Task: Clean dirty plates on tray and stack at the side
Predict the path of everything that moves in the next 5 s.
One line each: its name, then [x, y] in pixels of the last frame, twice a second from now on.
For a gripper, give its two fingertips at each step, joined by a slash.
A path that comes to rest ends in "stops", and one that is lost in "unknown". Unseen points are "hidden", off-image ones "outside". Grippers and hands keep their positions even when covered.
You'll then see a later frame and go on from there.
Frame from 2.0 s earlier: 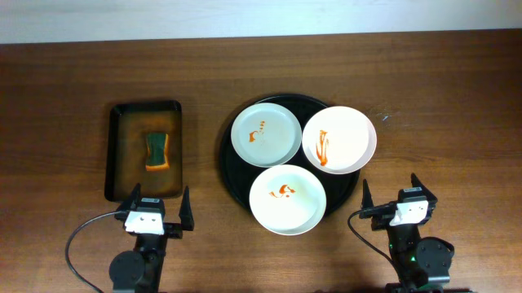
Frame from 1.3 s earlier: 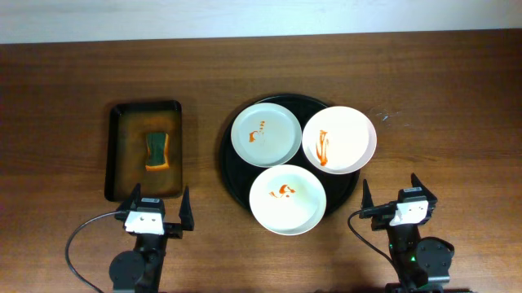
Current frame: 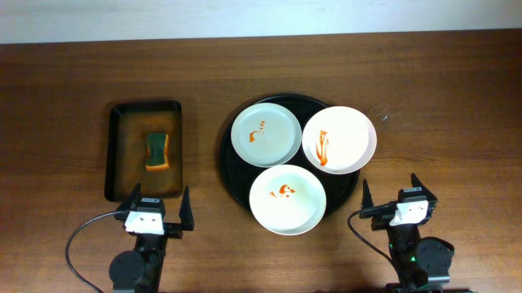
orange and green sponge: [157, 151] [157, 151] [157, 151] [157, 151] [157, 151] [157, 151] [157, 151] [157, 151] [157, 153] [159, 144] [166, 142]
robot's left gripper: [141, 185]/[186, 188] [142, 184]/[186, 188] [142, 189]/[186, 194] [140, 172]/[185, 175] [125, 141]/[170, 140] [144, 148]/[168, 146] [149, 151]/[168, 149] [150, 151]/[166, 150] [157, 153]/[159, 153] [156, 144]/[156, 144] [168, 142]/[168, 142]

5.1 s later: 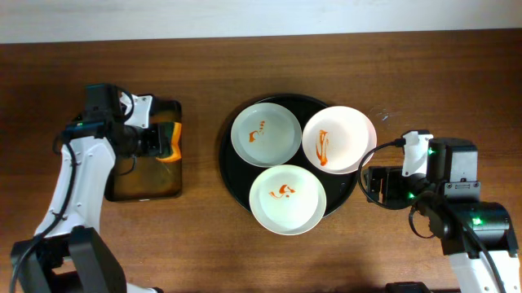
orange and green sponge: [168, 142] [163, 135] [162, 133] [162, 133] [172, 134] [213, 145] [275, 169] [291, 181] [289, 184] [287, 186] [287, 189]
robot's left gripper: [167, 141]/[167, 141] [158, 134]/[158, 134] [160, 134]/[160, 134] [160, 134]/[160, 134] [149, 131]/[149, 131] [217, 142]/[217, 142] [277, 168]/[277, 168] [292, 181]/[292, 181] [290, 182]/[290, 182] [287, 186]/[287, 186] [287, 188]/[287, 188]
robot's right gripper: [365, 174]/[407, 172] [365, 175]/[407, 173] [365, 175]/[407, 173] [365, 175]/[407, 173] [365, 175]/[407, 173] [368, 175]/[410, 179] [333, 192]/[356, 199] [317, 197]/[339, 201] [312, 199]/[333, 204] [307, 202]/[323, 206] [314, 207]/[321, 209]

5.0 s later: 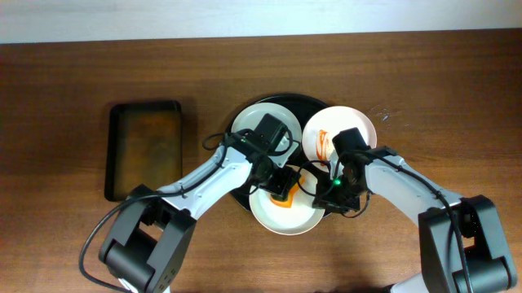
orange and green sponge: [287, 189] [289, 194] [276, 182] [259, 181] [242, 151] [276, 172] [295, 192] [286, 181] [248, 157] [230, 150] [219, 147]
white plate: [287, 199] [281, 200] [281, 200] [281, 200] [299, 199] [314, 203] [318, 204] [319, 205] [333, 185] [333, 172] hidden
robot's left gripper: [287, 188]/[287, 188] [290, 192]/[290, 192] [273, 182]/[273, 182] [257, 178]/[257, 178] [242, 150]/[242, 150] [281, 174]/[281, 174] [296, 190]/[296, 190] [288, 184]/[288, 184] [246, 156]/[246, 156] [226, 147]/[226, 147] [218, 146]/[218, 146]
robot's right gripper: [314, 207]/[321, 209] [316, 208]/[316, 208] [316, 208]/[316, 208] [316, 208]/[316, 208] [335, 201]/[335, 201] [352, 202]/[352, 202] [353, 198]/[353, 198] [353, 198]/[354, 198] [371, 181]/[371, 181] [349, 150]/[350, 150] [361, 139]/[361, 139]

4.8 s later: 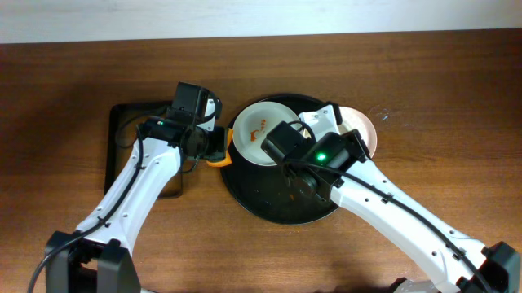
orange and green sponge: [219, 147] [219, 147] [219, 147] [219, 148] [219, 148] [220, 149] [248, 159] [291, 177] [304, 187] [307, 197] [302, 204]
white plate: hidden [346, 153] [421, 139] [417, 144] stops
pale pink plate: [339, 140] [339, 140] [339, 140] [339, 140] [340, 141] [342, 148] [317, 169] [304, 178] [306, 183] [307, 189] [305, 192]
robot's left gripper: [218, 146]/[218, 146] [218, 146]/[218, 146] [218, 146]/[218, 146] [218, 147]/[218, 147] [218, 147]/[218, 147] [218, 147]/[218, 147] [244, 156]/[244, 156] [292, 178]/[292, 178] [306, 188]/[306, 188] [309, 198]/[309, 198] [300, 203]/[300, 203]
robot's right gripper: [358, 142]/[358, 142] [378, 138]/[379, 138] [455, 150]/[455, 151] [412, 124]/[442, 145] [361, 148]/[381, 157] [368, 160]/[368, 160] [351, 178]/[351, 178] [338, 185]/[338, 185] [341, 189]/[342, 189] stops

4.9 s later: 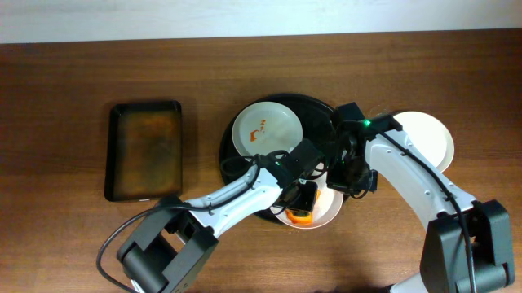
orange and green sponge: [303, 204] [300, 203] [299, 203] [298, 203] [293, 188] [294, 171] [303, 163] [307, 169] [290, 166] [272, 167] [279, 176]
pale pink plate: [306, 192] [303, 192] [303, 192] [305, 192] [309, 188] [312, 183] [315, 181] [315, 181] [319, 181] stops
pale grey plate: [268, 133] [268, 133] [268, 133] [268, 133] [271, 131] [275, 127] [279, 126] [281, 129] [280, 126] [282, 129] [283, 133]
robot's left gripper: [303, 204]/[303, 204] [299, 203]/[299, 203] [298, 204]/[298, 204] [297, 204]/[297, 204] [282, 187]/[282, 187] [293, 163]/[293, 163] [305, 165]/[305, 165] [315, 167]/[315, 167] [280, 175]/[280, 175] [265, 167]/[265, 167] [286, 176]/[286, 176]
robot's right gripper: [342, 192]/[343, 192] [327, 195]/[327, 196] [333, 172]/[333, 172] [333, 192]/[333, 192] [339, 197]/[339, 197] [342, 196]/[342, 196] [345, 198]/[345, 198] [345, 198]/[345, 198] [344, 198]/[344, 198] [344, 169]/[355, 172] [350, 173]/[363, 176]

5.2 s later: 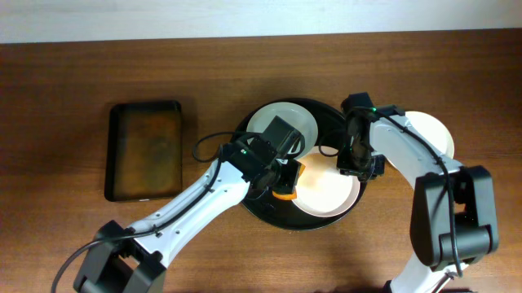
orange and green sponge: [288, 180] [287, 181] [295, 184] [303, 186] [306, 181] [302, 163] [305, 153] [329, 166] [337, 164] [308, 163] [259, 159]
pale pink plate: [323, 181] [320, 180] [323, 185] [327, 189] [330, 192] [330, 190] [330, 190] [330, 190] [330, 190] [330, 190] [359, 165]
robot's left gripper: [287, 178]/[287, 178] [286, 179]/[286, 179] [286, 180]/[286, 180] [315, 195]/[315, 195] [301, 178]/[301, 178] [286, 153]/[286, 153] [311, 159]/[311, 159] [327, 165]/[327, 165] [333, 161]/[333, 161] [304, 157]/[304, 157] [238, 155]/[238, 155]
robot's right gripper: [348, 175]/[361, 176] [353, 182]/[353, 182] [366, 201]/[367, 201] [366, 200]/[367, 200] [366, 200]/[366, 200] [367, 200]/[368, 200] [368, 200]/[369, 200] [368, 200]/[369, 200] [369, 200]/[369, 200] [369, 200]/[369, 200] [387, 165]/[387, 165]

